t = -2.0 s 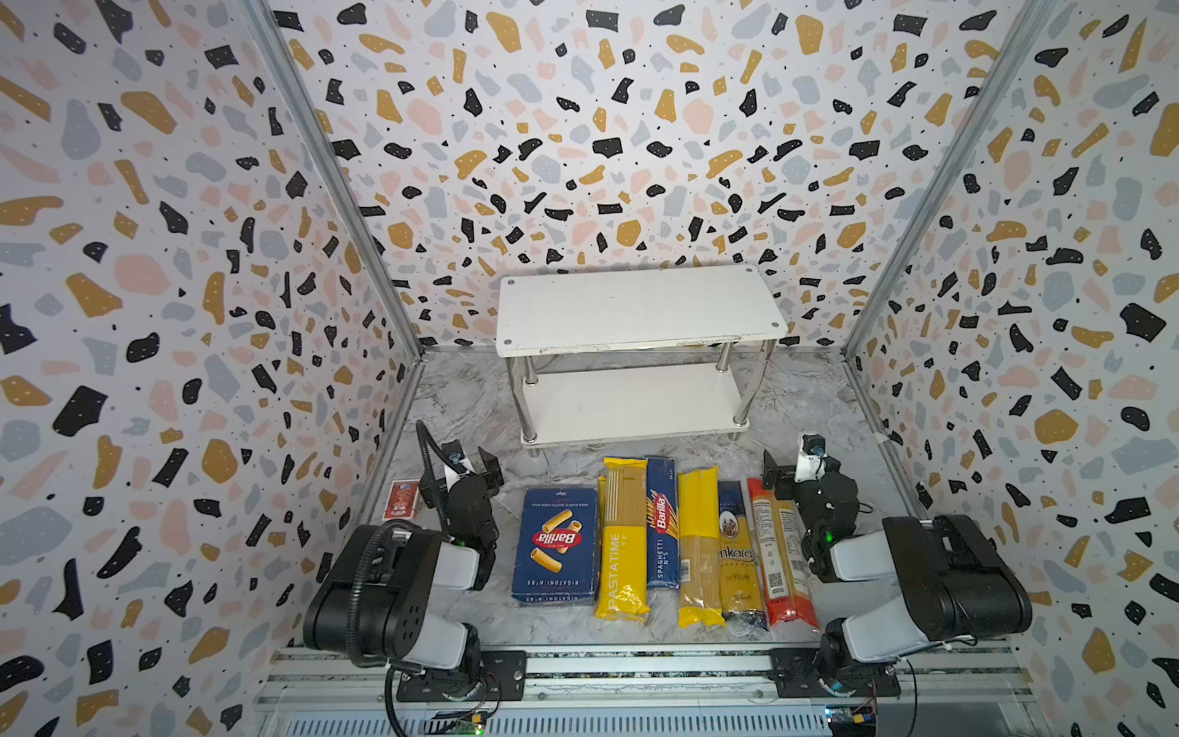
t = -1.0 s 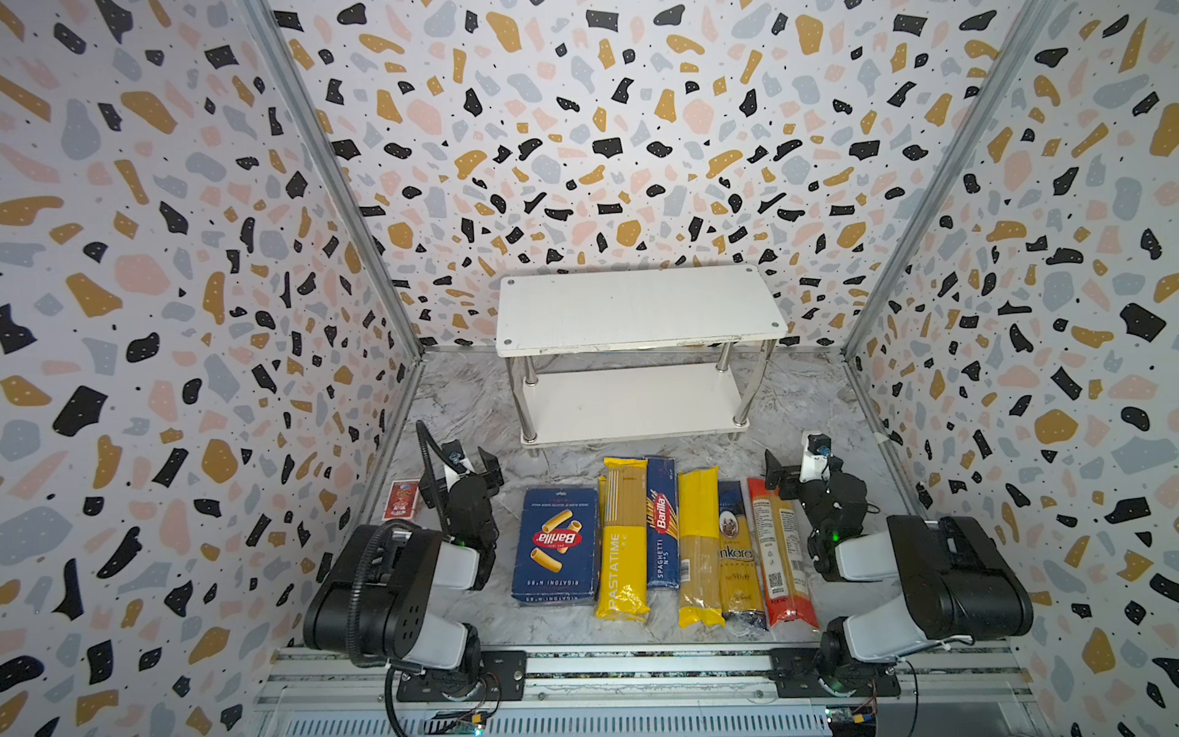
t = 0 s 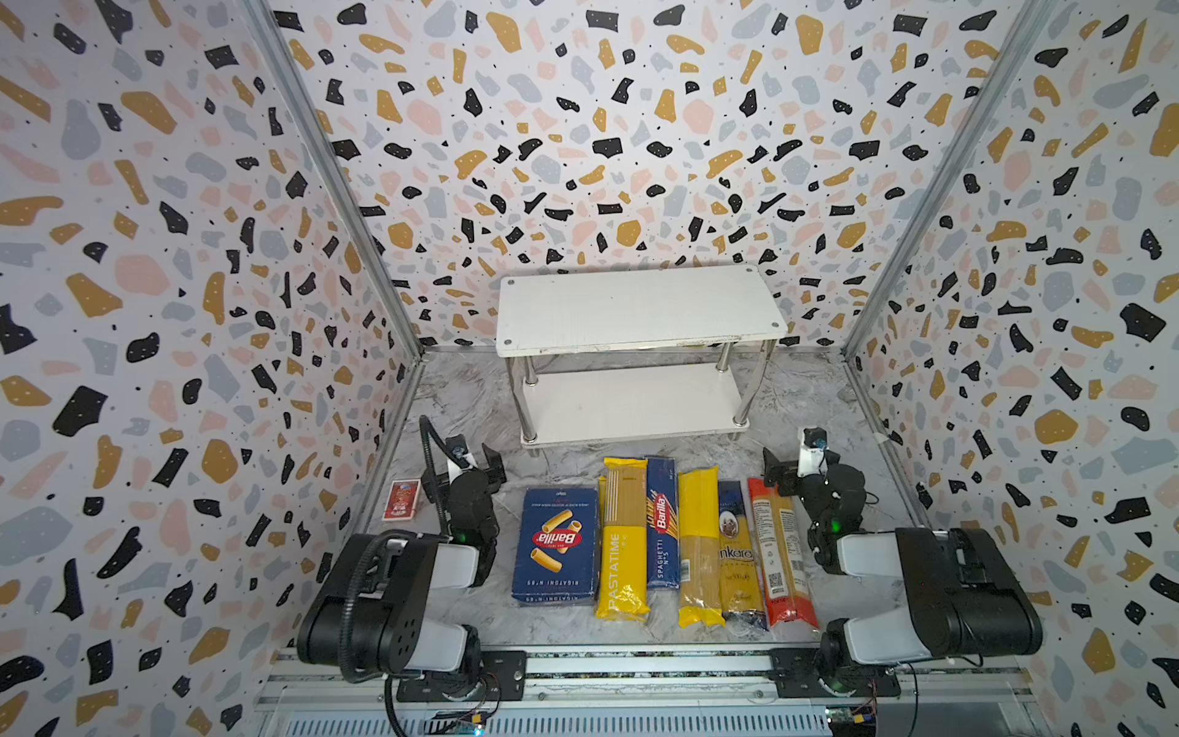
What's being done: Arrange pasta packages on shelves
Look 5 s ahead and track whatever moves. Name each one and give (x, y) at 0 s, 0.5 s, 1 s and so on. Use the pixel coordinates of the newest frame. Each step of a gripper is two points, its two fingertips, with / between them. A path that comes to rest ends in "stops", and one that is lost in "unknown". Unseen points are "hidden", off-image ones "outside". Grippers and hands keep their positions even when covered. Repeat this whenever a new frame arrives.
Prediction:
robot's left gripper: (434, 461)/(483, 447) (455, 435)/(505, 424) (475, 415)/(527, 399) (530, 437)/(585, 433) (583, 456)/(639, 463) (620, 470)/(674, 488) (617, 472)/(672, 491) (639, 494)/(689, 521) (649, 522)/(695, 555) (638, 517)/(683, 552) (629, 504)/(676, 538)
robot's right gripper: (766, 448)/(809, 444) (782, 405)/(829, 416) (773, 422)/(821, 435) (758, 466)/(807, 480) (759, 518)/(809, 533) (755, 541)/(806, 553) (755, 543)/(805, 556) (752, 542)/(793, 554) (753, 544)/(787, 554) (755, 543)/(773, 549) (755, 547)/(770, 552)

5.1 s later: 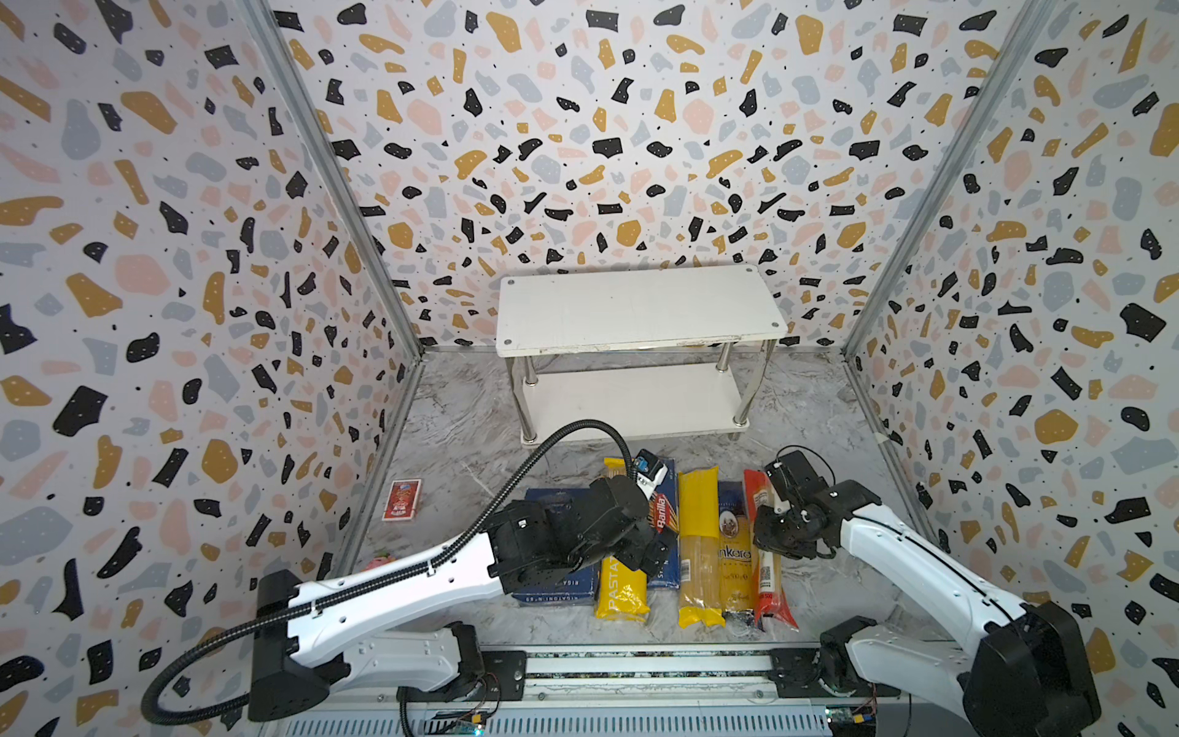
red spaghetti bag: (766, 545) (753, 483) (750, 407) (744, 345) (747, 307) (750, 269) (750, 257) (735, 269) (715, 291) stops
robot's left gripper: (628, 501)/(676, 535) (620, 487)/(671, 520) (629, 471)/(681, 504) (630, 458)/(683, 491) (624, 444)/(679, 474) (613, 439)/(670, 467) (608, 445)/(663, 471) (604, 452)/(659, 478) stops
robot's right gripper: (754, 541)/(769, 546) (742, 478)/(755, 481) (737, 405)/(749, 408) (733, 342)/(745, 345) (750, 270)/(759, 274) (744, 252)/(750, 258) (743, 256)/(747, 263) (715, 273)/(723, 282) (711, 272)/(724, 281) (706, 278)/(724, 283) (717, 268)/(741, 272)

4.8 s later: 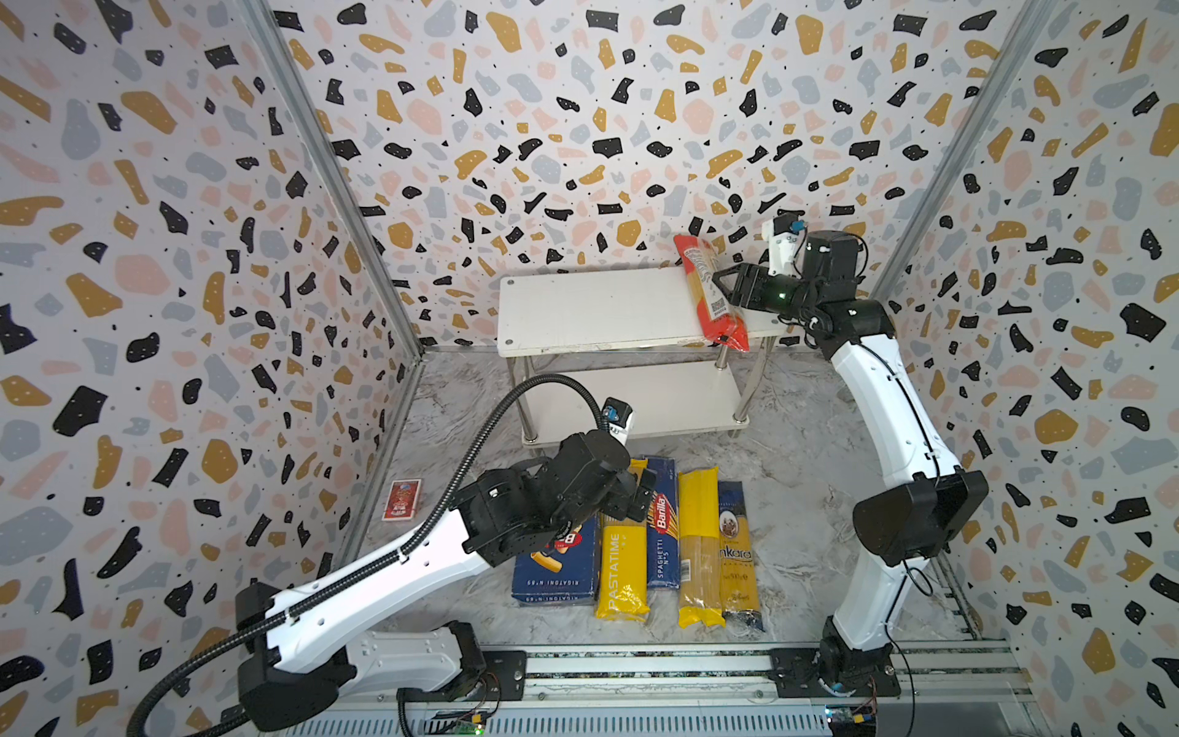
yellow spaghetti bag with barcode: (700, 547) (700, 547) (700, 547) (700, 547) (700, 547) (700, 547) (698, 547) (698, 547) (711, 558) (702, 522) (698, 478)
robot's left gripper: (599, 452)/(654, 476) (594, 450)/(650, 473) (581, 459)/(637, 479) (566, 477)/(621, 493) (583, 511)/(633, 526) (588, 522)/(636, 539) (582, 518)/(631, 535) (579, 517)/(629, 533) (576, 505)/(627, 520) (566, 489)/(620, 501) (562, 486)/(617, 498)
robot's right gripper: (712, 276)/(734, 280) (729, 273)/(756, 276) (742, 370)/(776, 370) (732, 487)/(765, 488) (708, 544)/(737, 544) (694, 549)/(721, 550) (683, 550)/(709, 551) (687, 552)/(697, 553) (701, 562)/(710, 562) (691, 518)/(698, 518) (692, 494)/(698, 493)

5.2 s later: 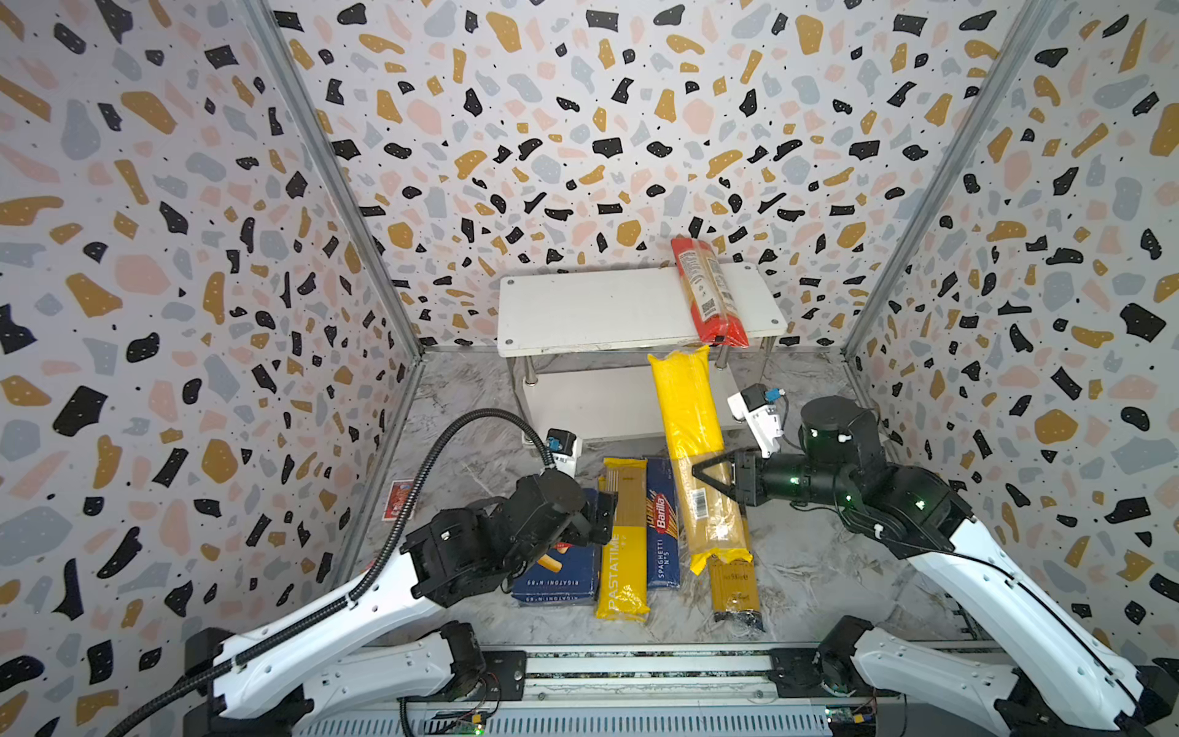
yellow spaghetti bag with barcode: (698, 459) (664, 364) (654, 305) (661, 269) (656, 280) (650, 300) stops
robot's left gripper: (561, 485)/(616, 497) (565, 475)/(621, 487) (563, 464)/(620, 476) (567, 465)/(625, 477) (568, 466)/(625, 478) (564, 467)/(621, 480) (557, 468)/(614, 479) (566, 486)/(621, 498) (594, 512)/(645, 524) (606, 529)/(654, 542) (606, 528)/(654, 538)
robot's right gripper: (692, 469)/(698, 468) (651, 387)/(657, 385) (669, 276)/(675, 277) (655, 274)/(659, 277) (653, 273)/(659, 276) (649, 271)/(657, 275) (675, 259)/(689, 259) (718, 402)/(740, 396) (711, 468)/(739, 467) (710, 482)/(747, 480) (715, 483)/(750, 479)

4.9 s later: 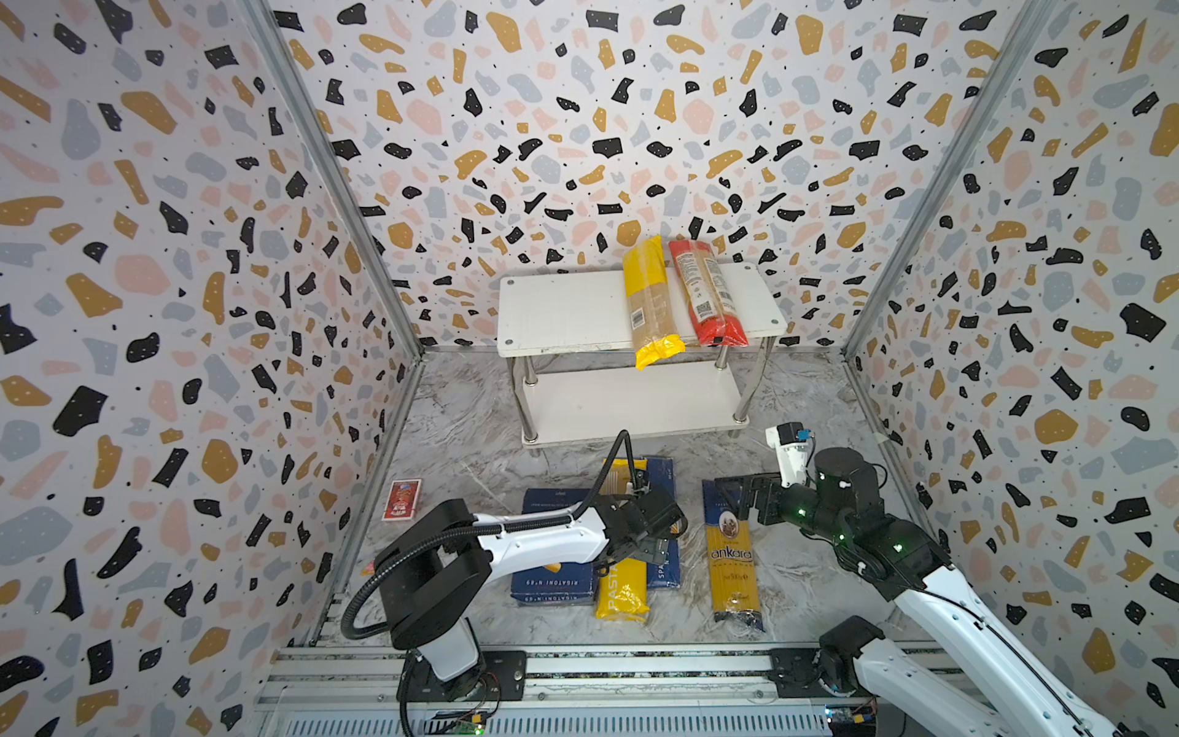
yellow Pastatime spaghetti bag: (625, 536) (625, 536) (623, 535) (609, 536) (590, 513) (579, 482) (581, 440) (597, 379) (589, 332) (580, 286) (595, 282)
robot's left gripper: (608, 528)/(656, 540) (601, 528)/(643, 535) (617, 531)/(630, 533) (606, 535)/(616, 537) (589, 505)/(600, 506) (580, 477)/(591, 478) (581, 436)/(593, 436) (591, 363)/(603, 362) (575, 326)/(585, 324) (585, 288)/(594, 285) (601, 282)/(608, 277)

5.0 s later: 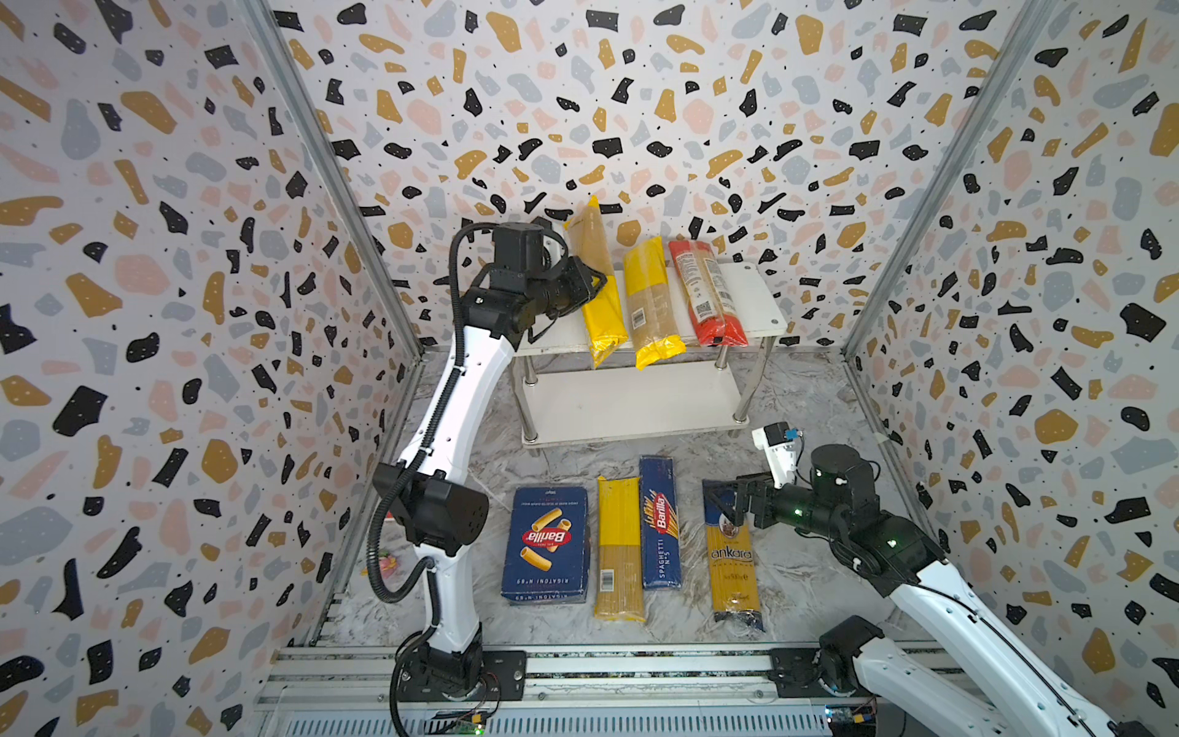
robot's left gripper: (601, 282)/(608, 277) (596, 286)/(609, 277) (590, 268)/(609, 254) (565, 316)/(587, 303) (563, 451)/(588, 443) (630, 508)/(666, 509) (608, 514)/(647, 514) (598, 524)/(639, 526) (599, 527)/(639, 532) (590, 536)/(632, 540) (597, 548)/(640, 552)
robot's right gripper: (704, 490)/(734, 482) (702, 489)/(733, 481) (702, 488)/(733, 481) (716, 477)/(754, 474) (740, 471)/(785, 475) (761, 475)/(808, 482) (763, 480)/(810, 486) (759, 481)/(805, 486) stops

